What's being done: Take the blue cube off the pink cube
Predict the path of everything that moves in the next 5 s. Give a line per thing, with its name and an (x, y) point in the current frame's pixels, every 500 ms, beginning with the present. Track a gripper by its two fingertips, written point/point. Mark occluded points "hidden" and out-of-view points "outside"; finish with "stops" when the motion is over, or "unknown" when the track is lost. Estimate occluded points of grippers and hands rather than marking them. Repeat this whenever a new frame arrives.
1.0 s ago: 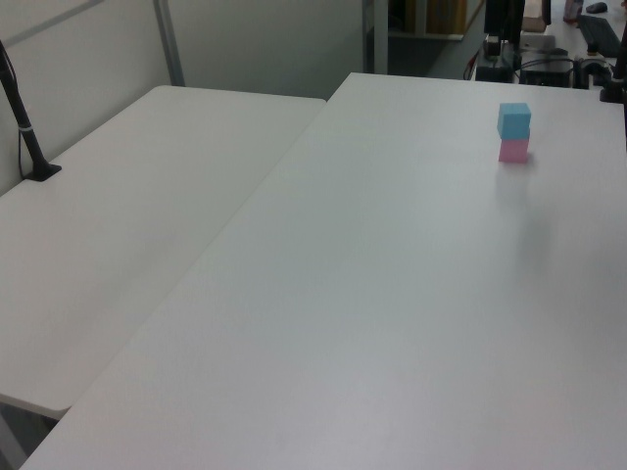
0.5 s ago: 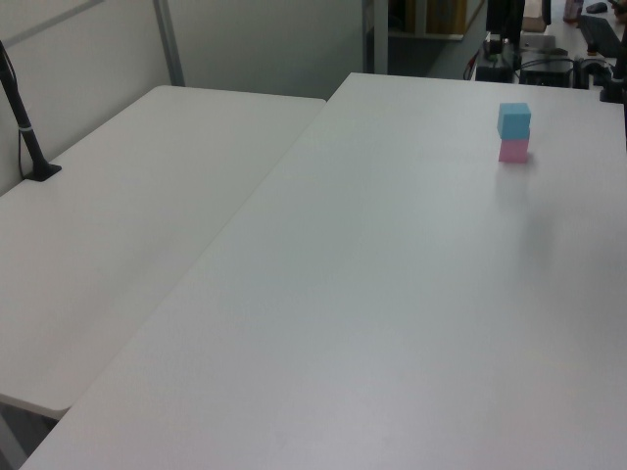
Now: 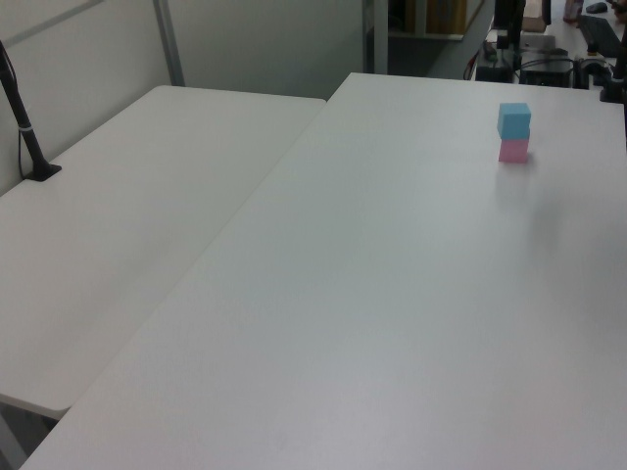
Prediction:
blue cube: (514, 120) (514, 120) (514, 120) (514, 121) (513, 120) (510, 115) (492, 124) (469, 186) (473, 252) (465, 312) (461, 334)
gripper: (514, 34)/(503, 48) (509, 50)/(502, 65) (513, 82)/(515, 99) (518, 97)/(523, 115) (517, 109)/(522, 125) (517, 104)/(522, 114) (491, 117)/(493, 127) (472, 171)/(475, 186) (475, 247)/(479, 267) (468, 311)/(470, 334) (465, 305)/(464, 343)

